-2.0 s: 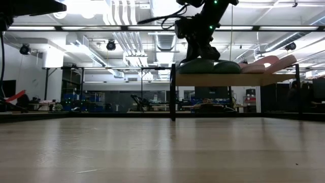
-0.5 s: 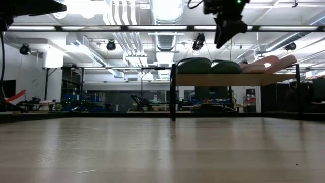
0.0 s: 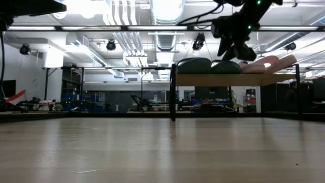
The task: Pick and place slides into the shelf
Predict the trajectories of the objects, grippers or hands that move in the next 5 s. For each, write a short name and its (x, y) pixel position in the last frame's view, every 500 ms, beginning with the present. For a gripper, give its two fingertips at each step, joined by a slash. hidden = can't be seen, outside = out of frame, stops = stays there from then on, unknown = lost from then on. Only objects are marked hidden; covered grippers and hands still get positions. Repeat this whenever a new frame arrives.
robot's right gripper: (222, 62)/(219, 56) (218, 62)/(217, 59) (213, 59)/(213, 59) (211, 60)/(211, 60) (213, 63)/(212, 60) (210, 54)/(207, 47) (234, 55)/(231, 50) (232, 65)/(230, 61) (228, 69)/(226, 67) (225, 67)/(225, 67) (225, 68)/(225, 68)

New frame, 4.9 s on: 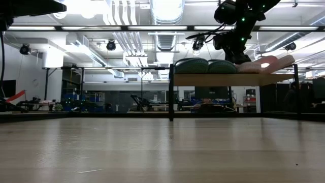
robot's right gripper: (225, 68)/(225, 68) (226, 69)/(224, 65) (229, 58)/(226, 53) (252, 52)/(249, 49) (258, 61)/(253, 56) (259, 64)/(255, 60) (256, 65)/(255, 64) (253, 56)/(253, 56) (258, 65)/(258, 65) (260, 62)/(258, 59) (255, 52)/(256, 46)

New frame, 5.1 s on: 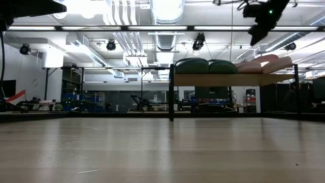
green slide sandal: (191, 66) (191, 66) (191, 66) (191, 66) (191, 66) (191, 66) (189, 66) (184, 66) (180, 66) stops
green slide sandal: (221, 67) (221, 67) (221, 67) (221, 67) (221, 67) (221, 67) (219, 67) (214, 67) (210, 67) stops
pink slide sandal: (245, 68) (245, 68) (245, 68) (245, 68) (245, 68) (245, 68) (243, 68) (238, 68) (234, 68) stops
pink slide sandal: (270, 64) (270, 64) (270, 64) (270, 64) (270, 64) (270, 63) (268, 64) (262, 66) (257, 67) stops
wooden shelf with black metal legs: (235, 85) (235, 85) (235, 85) (235, 85) (235, 85) (235, 85) (233, 85) (228, 85) (224, 85) stops
robot's right gripper: (252, 47)/(255, 42) (255, 46)/(255, 45) (263, 50)/(263, 50) (275, 53)/(275, 53) (276, 56)/(276, 56) (275, 57)/(275, 57) (267, 62)/(267, 62) (263, 66)/(263, 66) (259, 69)/(259, 69) (258, 61)/(259, 61) (251, 42)/(255, 44)

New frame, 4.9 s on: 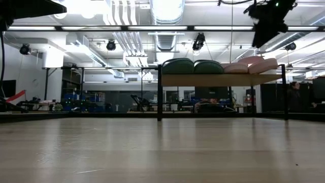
robot's right gripper: (254, 48)/(258, 49) (260, 30)/(260, 33) (253, 37)/(251, 35) (267, 56)/(262, 53) (268, 64)/(264, 59) (264, 63)/(261, 59) (264, 58)/(264, 58) (264, 43)/(264, 43) (269, 43)/(269, 43) (264, 50)/(264, 46) (254, 55)/(252, 49)

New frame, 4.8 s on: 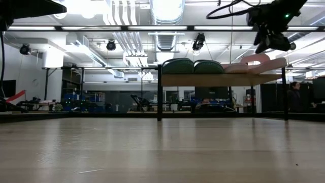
robot's right gripper: (257, 52)/(255, 46) (251, 58)/(250, 55) (251, 67)/(251, 67) (242, 59)/(242, 59) (245, 59)/(245, 59) (247, 63)/(247, 62) (245, 54)/(247, 52) (246, 48)/(248, 48) (274, 49)/(274, 49) (272, 56)/(272, 56) (269, 60)/(269, 60)

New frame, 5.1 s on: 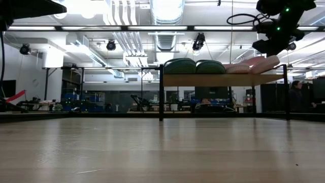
robot's right gripper: (268, 60)/(268, 60) (264, 61)/(264, 61) (260, 57)/(261, 57) (257, 24)/(258, 25) outside outside (231, 18)/(229, 17) (257, 39)/(253, 35) (264, 59)/(258, 53) (262, 65)/(258, 59) (260, 65)/(257, 60)

